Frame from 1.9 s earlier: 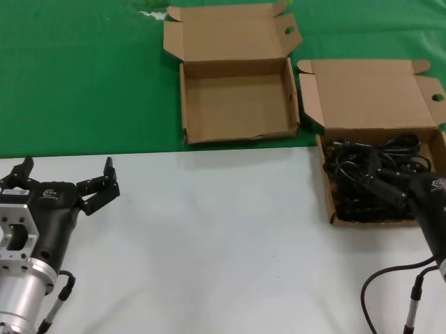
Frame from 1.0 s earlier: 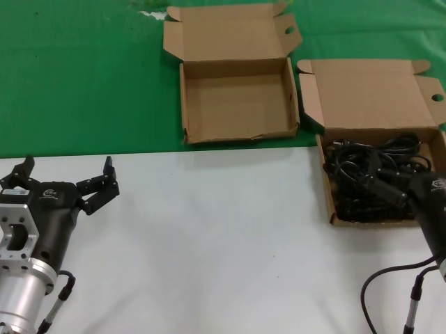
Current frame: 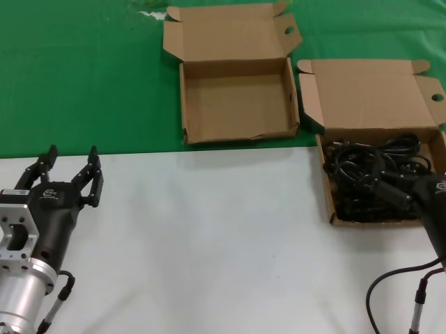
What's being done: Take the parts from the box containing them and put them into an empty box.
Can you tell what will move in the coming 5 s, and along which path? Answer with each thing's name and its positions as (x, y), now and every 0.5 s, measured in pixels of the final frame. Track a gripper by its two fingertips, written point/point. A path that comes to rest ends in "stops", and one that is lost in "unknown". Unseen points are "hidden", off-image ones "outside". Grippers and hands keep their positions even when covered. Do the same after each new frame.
bundled black power cord: (378, 168) (378, 168) (378, 168) (378, 168) (378, 168) (378, 168) (378, 168) (378, 168) (378, 164) (378, 157) (327, 122)
robot's left gripper: (36, 155)/(82, 155) (52, 152)/(68, 152) (57, 151)/(64, 151) stops
robot's right gripper: (362, 153)/(435, 146) (357, 159)/(427, 140) (347, 166)/(406, 123) (361, 178)/(391, 110) (390, 185)/(381, 114) (397, 193)/(375, 129) (386, 199)/(368, 138) (381, 195)/(366, 144) (372, 184)/(364, 158) (373, 167)/(370, 156) (355, 122)/(354, 111)

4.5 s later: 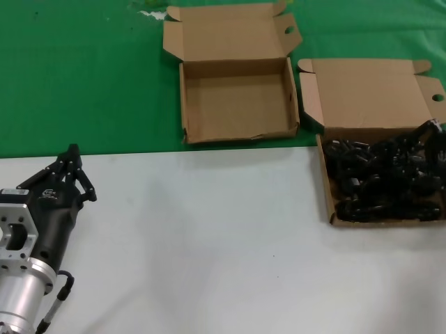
bundled black power cord: (378, 157) (327, 122) (276, 87) (238, 70) (238, 80) (241, 91) (240, 97) (240, 102) stops
robot's right gripper: (373, 167)/(370, 156) (355, 122)/(354, 111) (277, 77)/(276, 65) (229, 80)/(226, 69) (225, 90)/(222, 80) (230, 100)/(226, 91) (222, 100)/(218, 90) (227, 101)/(219, 81) (230, 86)/(221, 39) (237, 61)/outside (244, 83)/(259, 18)

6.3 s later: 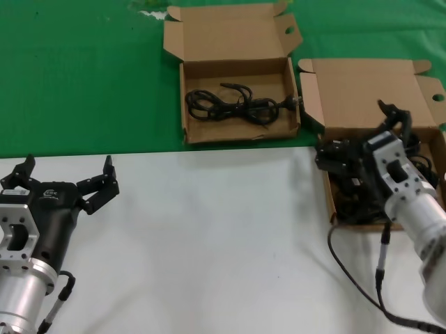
robot's right gripper: (300, 134)/(357, 99) (333, 146)/(402, 127) (351, 150)/(423, 139) stops

